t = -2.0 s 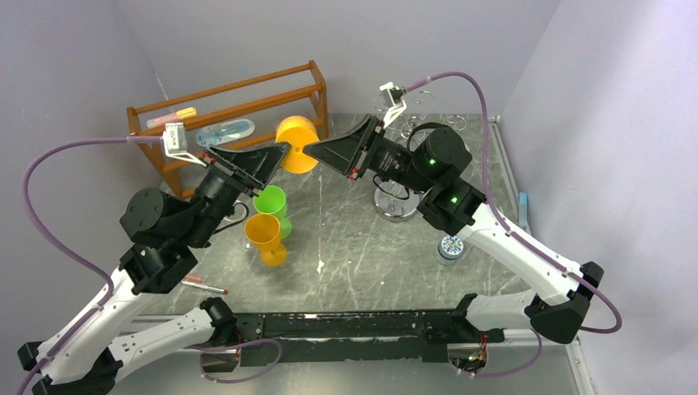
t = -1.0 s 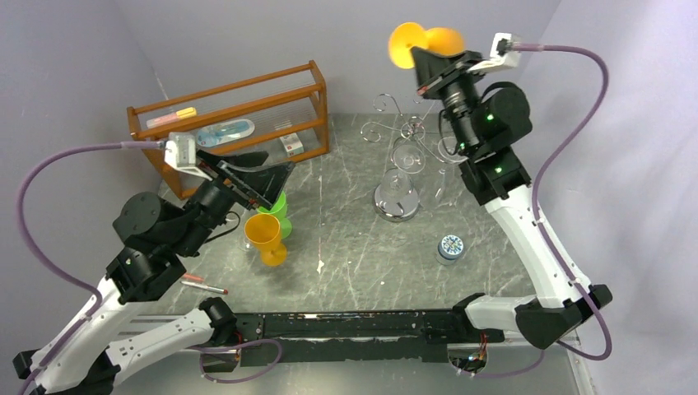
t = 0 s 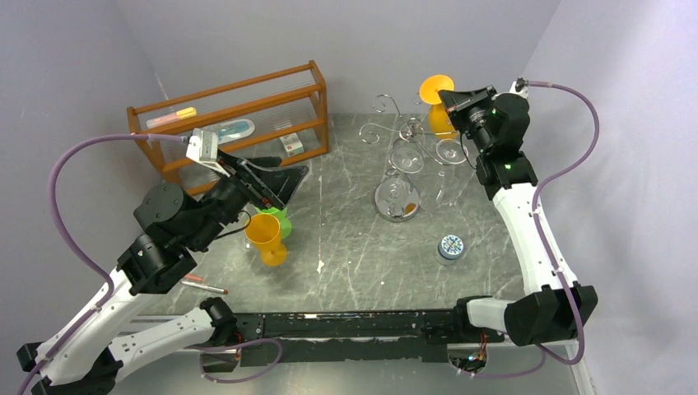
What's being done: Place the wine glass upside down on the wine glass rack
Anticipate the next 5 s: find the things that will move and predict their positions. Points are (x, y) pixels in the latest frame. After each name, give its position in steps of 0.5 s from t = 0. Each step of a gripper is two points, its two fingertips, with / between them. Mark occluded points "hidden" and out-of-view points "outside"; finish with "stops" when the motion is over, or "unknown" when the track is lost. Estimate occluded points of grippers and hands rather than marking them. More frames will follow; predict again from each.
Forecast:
orange plastic wine glass: (442, 109) (434, 122) (442, 131) (453, 136) (461, 136) (464, 136) (466, 136) (464, 140) (462, 142) (451, 145) (449, 146)
robot's left gripper: (282, 158)/(306, 166) (283, 162)/(307, 169) (281, 162)/(306, 168) (280, 162)/(306, 167) (281, 162)/(306, 167) (281, 163)/(306, 168) (280, 164)/(306, 169) (277, 164)/(303, 168) (276, 166)/(302, 170) (274, 168)/(301, 171) (274, 184)/(305, 186)
robot's right gripper: (442, 92)/(442, 92) (436, 104)/(436, 104) (441, 112)/(441, 112) (454, 116)/(454, 116) (461, 117)/(461, 117) (464, 116)/(464, 116) (466, 114)/(466, 114) (467, 106)/(469, 111) (464, 105)/(470, 115) (465, 107)/(476, 119) (485, 99)/(500, 110)

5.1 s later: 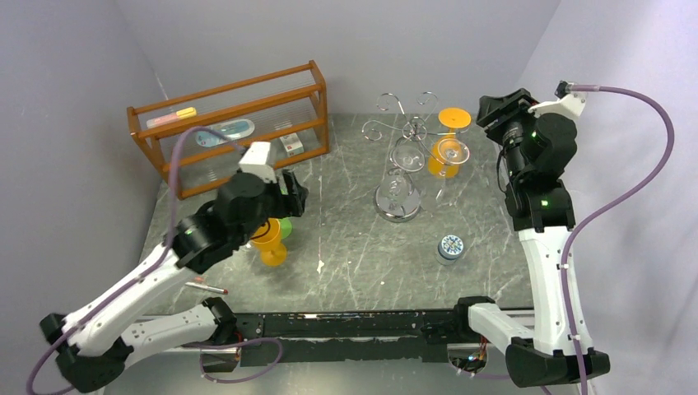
green plastic wine glass: (274, 211) (274, 211) (274, 211) (277, 204) (276, 164) (261, 139) (251, 136) (256, 130) stops
robot's left gripper: (279, 188)/(306, 190) (277, 191)/(304, 195) (277, 202)/(287, 203) (292, 197)/(292, 197) (272, 159)/(273, 159) (255, 141)/(256, 141) (237, 146)/(238, 146) stops
robot's right gripper: (484, 98)/(499, 107) (472, 107)/(485, 113) (467, 107)/(480, 113) (457, 105)/(474, 112) (431, 109)/(445, 115) (361, 116)/(372, 119) (307, 142)/(316, 145) (282, 137)/(285, 143) (285, 116)/(286, 123) (279, 106)/(282, 114) (283, 110)/(287, 121)

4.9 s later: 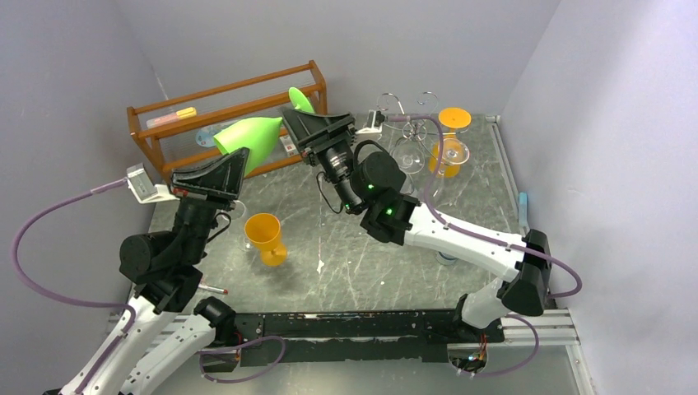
green plastic wine glass: (258, 133) (258, 134) (256, 137) (293, 134) (312, 159) (310, 170) (309, 172) (304, 167) (286, 152) (281, 148) (290, 141)
robot's left gripper: (245, 145)/(245, 146) (242, 147)/(242, 147) (240, 155)/(244, 158) (236, 165)/(258, 166) (254, 139)/(271, 144) (301, 151)/(308, 152) (309, 154)/(311, 155) (305, 154)/(305, 154) (275, 147)/(275, 148) stops
robot's right gripper: (282, 108)/(285, 118) (278, 113)/(283, 123) (278, 115)/(278, 115) (313, 109)/(313, 109) (318, 139)/(319, 139) (308, 158)/(309, 158) (306, 160)/(306, 160) (303, 171)/(314, 155) (301, 192)/(315, 159) (298, 166)/(308, 155) (295, 154)/(295, 154)

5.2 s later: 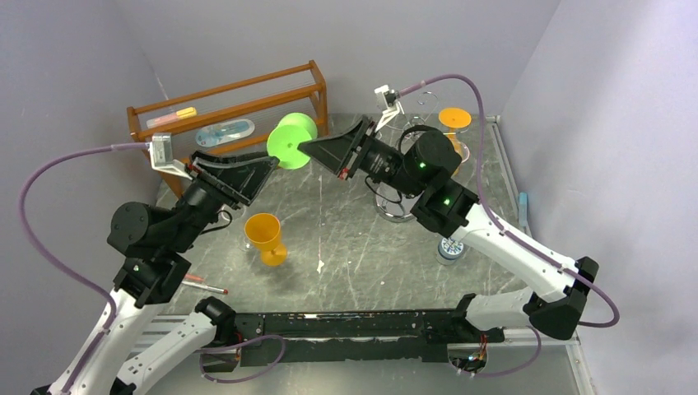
green plastic wine glass: (293, 137) (326, 94) (382, 57) (394, 80) (405, 97) (413, 106) (425, 114) (432, 117) (436, 114) (435, 109) (430, 113)
robot's left gripper: (269, 151)/(276, 155) (256, 152)/(273, 157) (262, 157)/(283, 161) (266, 161)/(287, 164) (269, 165)/(290, 166) (268, 167)/(289, 167) stops
robot's right gripper: (301, 145)/(301, 145) (330, 98)/(330, 98) (378, 56)/(378, 56) (397, 68)/(397, 68) (409, 80)/(409, 80) (415, 89)/(415, 89) (429, 96)/(429, 96) (436, 97)/(436, 97) (436, 97)/(437, 97) (436, 88)/(436, 88) (428, 85)/(430, 90)

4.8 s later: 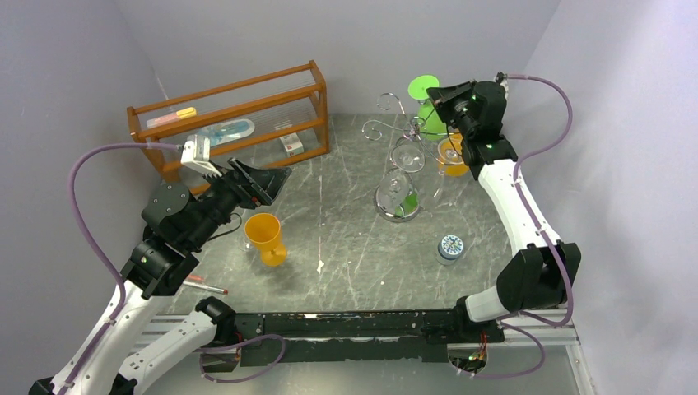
green plastic wine glass: (430, 110) (430, 119) (423, 120) stops
orange plastic wine glass: (266, 238) (266, 238) (266, 238) (266, 238) (266, 238) (266, 238) (268, 235) (281, 185) (274, 129) (277, 122) (285, 124)
robot's left gripper: (266, 170)/(288, 168) (266, 170)/(288, 168) (266, 172)/(288, 170) (265, 182)/(293, 179) (264, 199)/(287, 202) (273, 224)/(283, 227) (280, 233)/(281, 234) (291, 193)/(292, 193) (272, 134)/(273, 134) (267, 127)/(267, 127) (267, 133)/(267, 133)
robot's right gripper: (430, 89)/(430, 90) (426, 83)/(431, 95) (429, 80)/(437, 96) (442, 87)/(453, 99) (447, 100)/(464, 108) (444, 108)/(460, 115) (443, 109)/(460, 116) (433, 110)/(451, 117) (389, 112)/(402, 113) (323, 132)/(329, 135) (309, 119)/(311, 125)

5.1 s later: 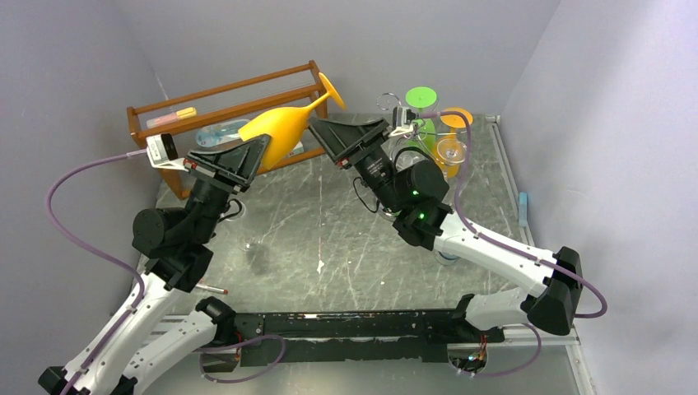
orange plastic wine glass: (286, 124) (288, 127) (281, 135) (288, 127) (294, 136) (301, 158) (295, 174) (296, 172) (289, 155) (306, 146) (334, 130)
robot's left gripper: (267, 133)/(267, 133) (269, 137)/(269, 138) (267, 149)/(266, 149) (268, 154)/(271, 150) (241, 150)/(255, 147) (264, 150)/(275, 155) (278, 153)/(284, 154) (287, 157)/(287, 157) (279, 147)/(279, 147) (296, 138)/(296, 138) (336, 115)/(336, 115)
robot's right gripper: (311, 118)/(311, 124) (308, 112)/(308, 114) (302, 108)/(302, 109) (308, 103)/(308, 103) (306, 111)/(306, 110) (302, 141)/(302, 141) (289, 165)/(289, 165) (288, 166)/(288, 165) (298, 183)/(305, 155) (349, 172)/(364, 141) (375, 181)/(389, 152)

